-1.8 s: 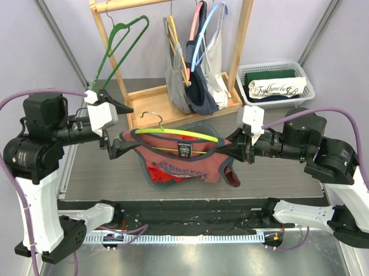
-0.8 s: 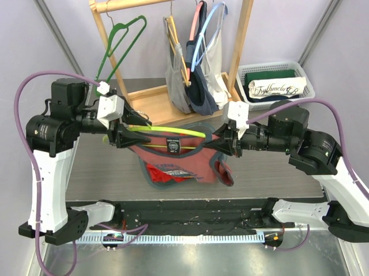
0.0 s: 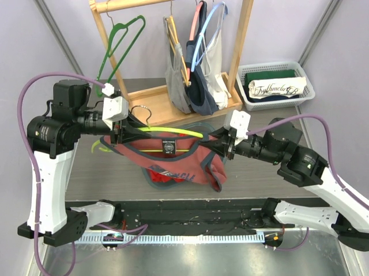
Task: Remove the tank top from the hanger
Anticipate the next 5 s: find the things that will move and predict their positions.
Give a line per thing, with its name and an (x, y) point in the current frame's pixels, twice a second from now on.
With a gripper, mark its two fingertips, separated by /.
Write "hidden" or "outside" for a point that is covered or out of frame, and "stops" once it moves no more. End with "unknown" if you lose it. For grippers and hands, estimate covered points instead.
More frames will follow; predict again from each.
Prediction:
red printed tank top: (173, 159) (171, 145) (170, 134) (170, 135) (170, 136) (174, 135) (174, 137) stops
lime green hanger: (157, 140) (156, 123) (155, 110) (153, 113) stops
robot's left gripper: (151, 131)/(151, 135) (146, 105)/(147, 109) (147, 101)/(149, 105) (146, 104)/(148, 108) (145, 107)/(147, 111) (145, 108)/(146, 112) (144, 107)/(145, 111) (145, 105)/(147, 108) stops
robot's right gripper: (200, 139)/(201, 135) (203, 119)/(220, 102) (200, 116)/(214, 105) (191, 110)/(195, 107) (196, 105)/(196, 105) (228, 94)/(228, 94) (228, 108)/(228, 108) (214, 117)/(220, 113) (206, 113)/(209, 110) (206, 117)/(214, 112) (209, 115)/(209, 115)

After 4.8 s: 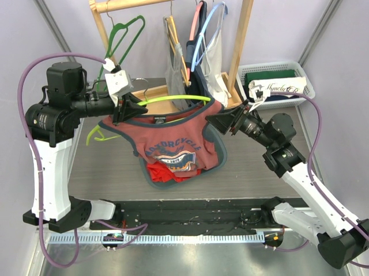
red printed tank top: (173, 139) (173, 139) (176, 136) (176, 138) (164, 149) (165, 154) (166, 154) (167, 154) (170, 153) (172, 152) (172, 150)
lime green hanger: (152, 114) (152, 114) (152, 114) (157, 108) (160, 107) (160, 123) (163, 126) (168, 126) (184, 122) (192, 119) (195, 117)
robot's left gripper: (147, 106)/(148, 110) (146, 106)/(147, 109) (145, 107)/(146, 110) (148, 99)/(149, 103) (154, 100)/(155, 104) (162, 117)/(162, 121) (163, 120)/(163, 123) (166, 118)/(166, 122) (161, 97)/(166, 121) (144, 105)/(158, 124) (148, 110)/(163, 123)
robot's right gripper: (207, 116)/(212, 113) (214, 116)/(214, 116) (232, 105)/(232, 105) (222, 115)/(222, 115) (222, 126)/(231, 117) (219, 125)/(223, 109) (210, 130)/(211, 116) (203, 128)/(203, 126) (211, 128)/(212, 126) (220, 127)/(221, 125) (221, 127)/(222, 125)

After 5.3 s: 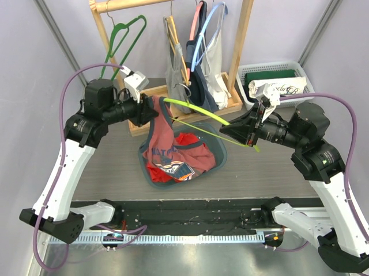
red printed tank top: (172, 150) (172, 141) (171, 141) (176, 150) (181, 159) stops
lime green hanger: (196, 117) (202, 118) (226, 133) (220, 112) (213, 90) (214, 84) (221, 82) (179, 70) (163, 67) (159, 60) (155, 52)
yellow hanger: (178, 49) (178, 49) (178, 49) (178, 49) (179, 48) (182, 47) (188, 44) (182, 48) stops
robot's left gripper: (155, 111)/(158, 113) (148, 91)/(149, 91) (148, 93)/(149, 93) (168, 134)/(168, 134) (169, 158)/(169, 159) (165, 158)/(170, 175) (166, 146)/(174, 165) (158, 128)/(169, 149) (148, 125)/(160, 148) (146, 128)/(158, 151) (142, 130)/(155, 153)
robot's right gripper: (221, 127)/(223, 125) (226, 130)/(227, 128) (264, 156)/(265, 153) (242, 120)/(244, 117) (231, 102)/(233, 100) (223, 91)/(225, 90) (232, 87)/(234, 86) (190, 77)/(193, 76) (163, 69)/(166, 68) (161, 53)/(164, 52) (152, 49)/(155, 48)

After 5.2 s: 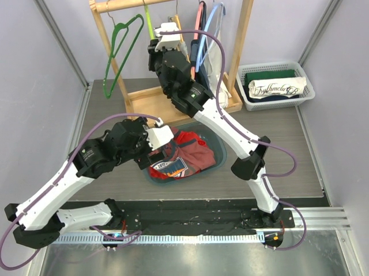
lime green hanger: (153, 49) (144, 50) (136, 50) (135, 49) (136, 49) stops
robot's left gripper: (141, 131)/(153, 154) (141, 131)/(153, 154) (140, 130)/(152, 154) (137, 124)/(151, 146) (132, 112)/(149, 134) (130, 102)/(149, 124) (129, 101)/(148, 123) (129, 100)/(148, 122) (128, 100)/(148, 122) (126, 103)/(145, 125) (126, 104)/(146, 126)
robot's right gripper: (150, 47)/(153, 46) (141, 55)/(143, 54) (136, 58)/(140, 57) (146, 60)/(165, 54) (173, 39)/(192, 38) (176, 45)/(194, 44) (186, 46)/(201, 46) (191, 53)/(209, 52) (184, 80)/(197, 77) (185, 67)/(194, 66) (188, 61)/(188, 61)

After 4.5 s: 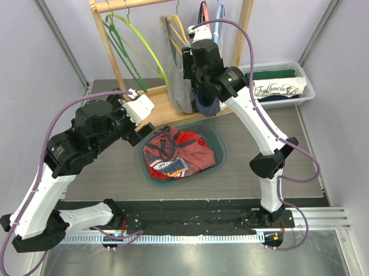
grey tank top: (181, 72) (182, 72) (180, 69) (179, 63) (179, 64) (185, 70) (202, 67) (201, 70) (208, 79) (206, 81) (202, 77)
yellow hanger: (182, 45) (180, 47) (179, 42) (178, 34) (177, 38) (188, 51) (215, 45) (232, 35) (239, 32) (229, 29) (231, 18)
robot's left gripper: (126, 103)/(145, 124) (126, 104)/(146, 126) (126, 105)/(145, 126) (126, 106)/(145, 128) (125, 106)/(144, 127) (125, 104)/(145, 125) (131, 99)/(150, 121) (131, 99)/(151, 121) (133, 98)/(152, 120) (128, 94)/(148, 117) (123, 95)/(144, 118)
robot's right gripper: (185, 68)/(195, 66) (188, 61)/(188, 61) (182, 58)/(183, 58) (182, 55)/(182, 55) (184, 55)/(184, 55) (206, 76)/(206, 76) (246, 84)/(247, 84) (271, 80)/(271, 79) (296, 79)/(296, 78) (259, 70)/(259, 70) (255, 57)/(256, 57)

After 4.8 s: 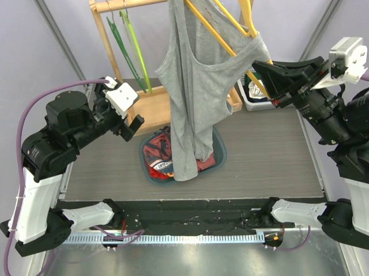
grey tank top: (200, 81) (205, 72) (197, 95) (188, 119) (176, 147) (179, 149) (181, 147) (182, 138) (182, 133) stops
yellow hanger: (225, 21) (239, 14) (211, 55) (185, 96) (169, 130) (170, 135) (172, 132) (172, 117) (172, 110) (172, 108) (171, 114)
robot's left gripper: (122, 95)/(143, 118) (124, 95)/(144, 119) (123, 99)/(143, 124) (117, 104)/(136, 135) (135, 117)/(143, 151) (146, 121)/(151, 144) (154, 133)/(155, 135) (152, 122)/(152, 123) (152, 116)/(153, 117) (153, 120)/(154, 121) (151, 124)/(152, 126)
robot's right gripper: (255, 60)/(256, 59) (262, 45)/(262, 45) (252, 67)/(253, 66) (226, 121)/(226, 121) (211, 139)/(212, 139) (216, 143)/(216, 142) (221, 132)/(221, 132) (214, 103)/(235, 88) (220, 110)/(238, 96) (193, 109)/(206, 98) (197, 100)/(197, 100)

